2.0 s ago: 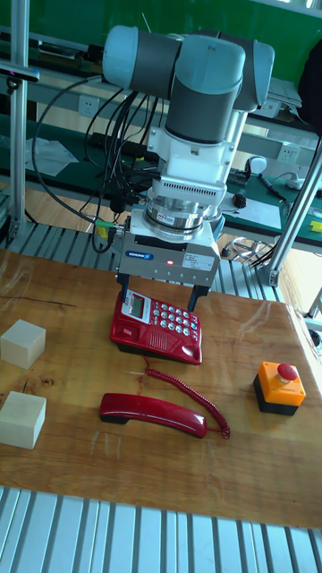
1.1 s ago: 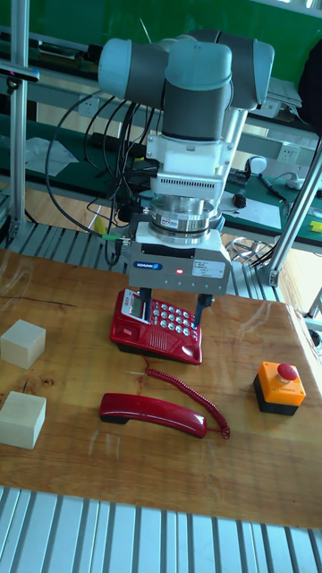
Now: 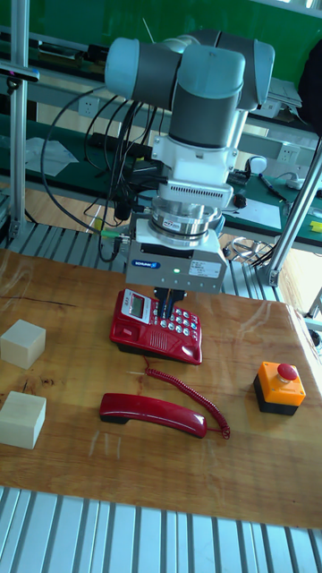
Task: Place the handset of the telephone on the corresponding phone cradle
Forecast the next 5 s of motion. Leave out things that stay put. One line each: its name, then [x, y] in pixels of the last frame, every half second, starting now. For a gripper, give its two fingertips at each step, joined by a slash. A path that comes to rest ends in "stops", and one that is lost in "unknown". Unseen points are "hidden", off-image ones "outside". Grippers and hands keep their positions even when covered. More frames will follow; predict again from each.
two-finger robot gripper: [160, 317]/[167, 318] [155, 314]/[162, 315] [151, 312]/[158, 314] [152, 312]/[159, 313] [153, 317]/[161, 318] [154, 334]/[162, 335] [155, 352]/[163, 353] [156, 371]/[164, 372] [156, 396]/[164, 397] [157, 416]/[165, 417] [162, 414]/[168, 412]

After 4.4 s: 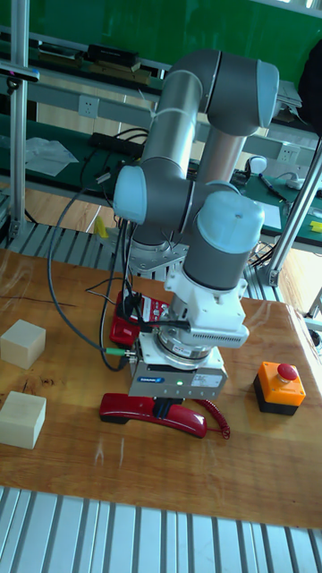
two-finger robot gripper: [156, 416]/[164, 417] [161, 414]/[167, 413] [166, 412]/[171, 409] [171, 409]/[174, 404] [178, 416]/[180, 410] [176, 419]/[179, 407] [173, 421]/[177, 404] [171, 421]/[175, 400] [167, 415]/[173, 393] [163, 409]/[170, 385] [163, 409]/[170, 384]

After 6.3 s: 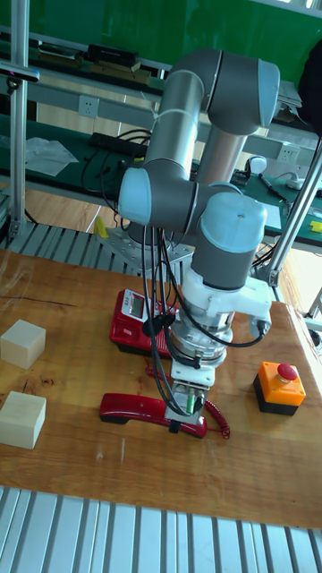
red telephone handset: [153, 414] [153, 414] [153, 414] [153, 414] [153, 414] [153, 414] [154, 414] [154, 415] [154, 411] [153, 404] [152, 396]
two-finger robot gripper: [173, 432]/[179, 400] [168, 432]/[174, 400] [163, 431]/[169, 400] [160, 431]/[165, 400] [156, 431]/[162, 400] [153, 431]/[159, 400] [152, 430]/[157, 403] [151, 429]/[156, 407] [150, 425]/[155, 404] [150, 418]/[154, 398] [149, 411]/[154, 390]

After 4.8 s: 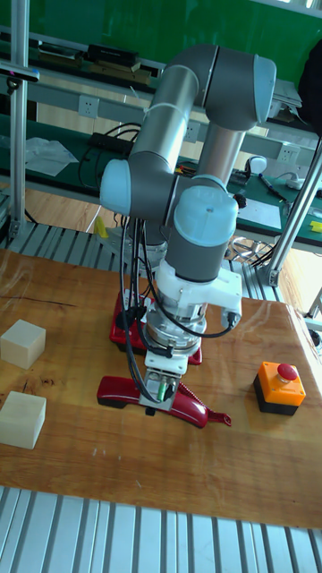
red telephone handset: [152, 400] [152, 391] [151, 382] [154, 380] [155, 380] [155, 381] [153, 379] [150, 366] [150, 340] [153, 322] [162, 315]
two-finger robot gripper: [149, 414]/[154, 394] [149, 405]/[153, 385] [148, 396]/[153, 376] [151, 394]/[155, 374] [151, 394]/[156, 374] [151, 394]/[156, 374] [150, 392]/[154, 373] [148, 380]/[152, 360] [148, 353]/[152, 335] [151, 334]/[156, 317] [160, 326]/[165, 310]

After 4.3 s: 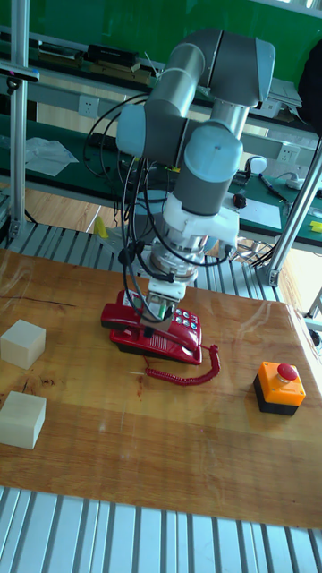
red telephone handset: [150, 325] [159, 318] [163, 317] [165, 322] [167, 327] [164, 327] [159, 326] stops
two-finger robot gripper: [148, 337]/[152, 320] [157, 329]/[161, 313] [162, 328]/[165, 312] [165, 333]/[168, 316] [169, 338]/[170, 321] [166, 338]/[167, 321] [161, 337]/[162, 320] stops

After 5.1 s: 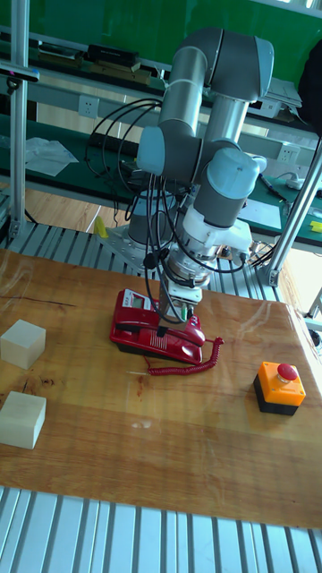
red telephone handset: [160, 324] [161, 326] [161, 327] [161, 328] [161, 330] [159, 332] [158, 334] stops
two-finger robot gripper: [160, 336]/[163, 319] [161, 337]/[164, 320] [162, 338]/[164, 322] [162, 340]/[164, 323] [162, 341]/[164, 324] [162, 341]/[164, 321] [161, 341]/[163, 319] [162, 342]/[164, 317] [164, 345]/[166, 316] [166, 347]/[168, 315] [166, 345]/[168, 313]

